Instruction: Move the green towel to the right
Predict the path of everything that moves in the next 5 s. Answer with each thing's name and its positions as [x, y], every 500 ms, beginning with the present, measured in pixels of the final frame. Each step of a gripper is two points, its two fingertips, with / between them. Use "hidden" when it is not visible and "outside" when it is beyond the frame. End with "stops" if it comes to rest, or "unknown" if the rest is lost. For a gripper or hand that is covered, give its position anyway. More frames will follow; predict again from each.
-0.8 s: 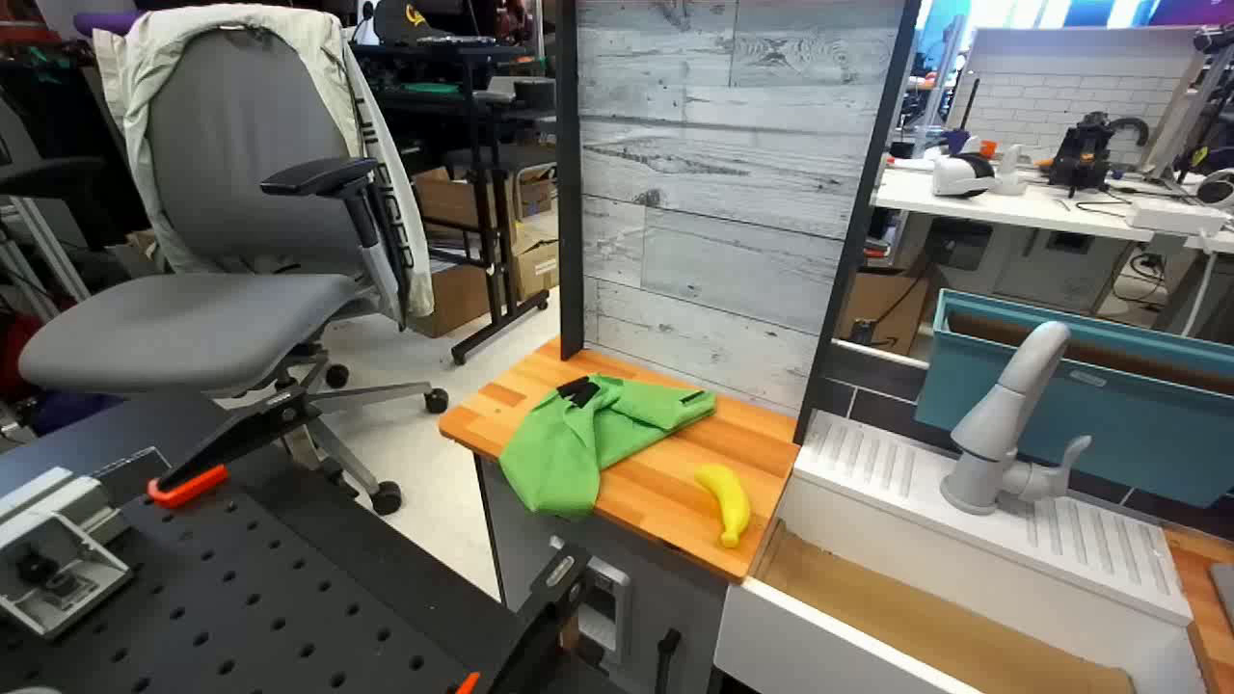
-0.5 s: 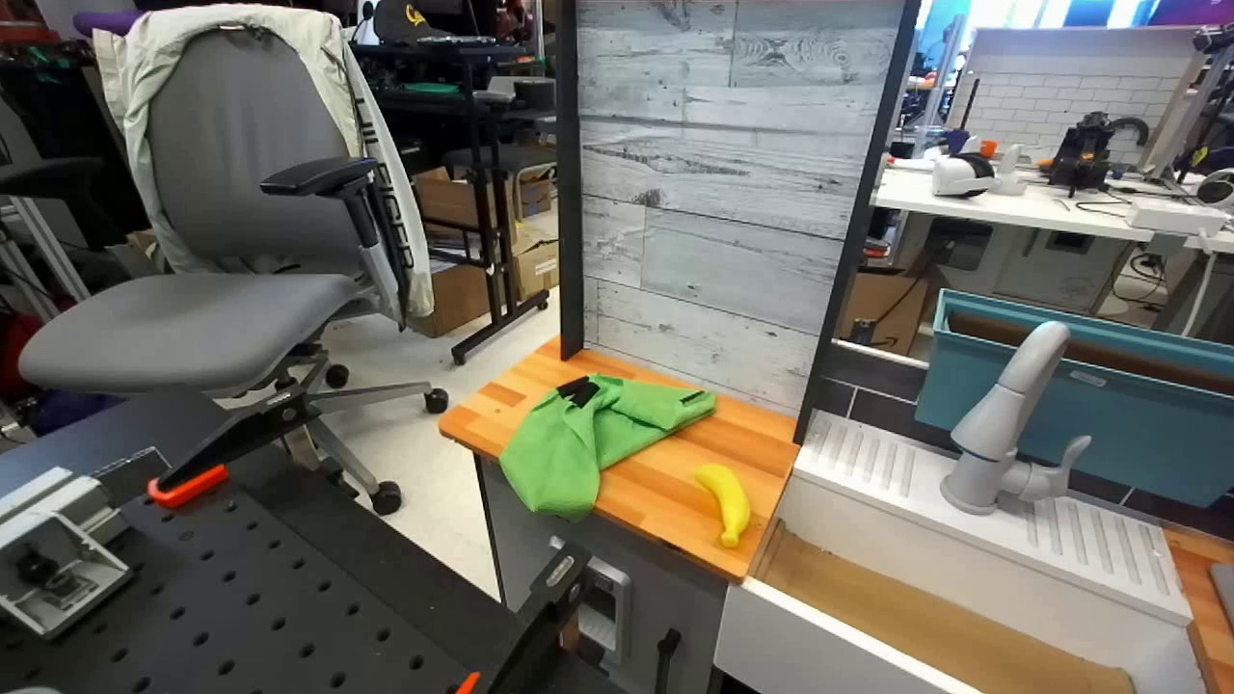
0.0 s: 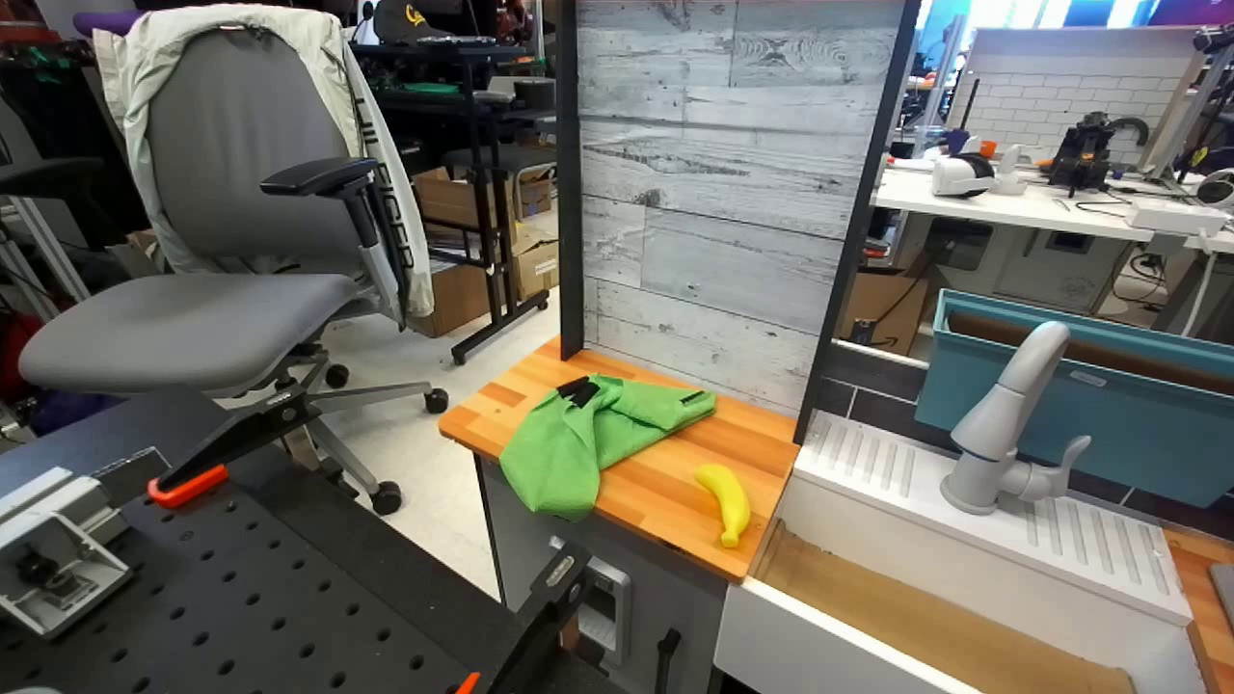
green towel: [592, 438] [592, 438] [592, 438] [592, 438] [592, 438] [592, 438] [592, 438] [593, 439] [608, 444] [633, 453] [659, 461]
gripper: outside outside [468, 196]/[362, 171] [514, 287]/[432, 253] [538, 321]/[473, 287] [572, 354]/[519, 319] [605, 390]/[556, 356] [621, 426]/[573, 394] [640, 429]/[593, 397] [676, 443]/[628, 407] [711, 459]/[663, 417]

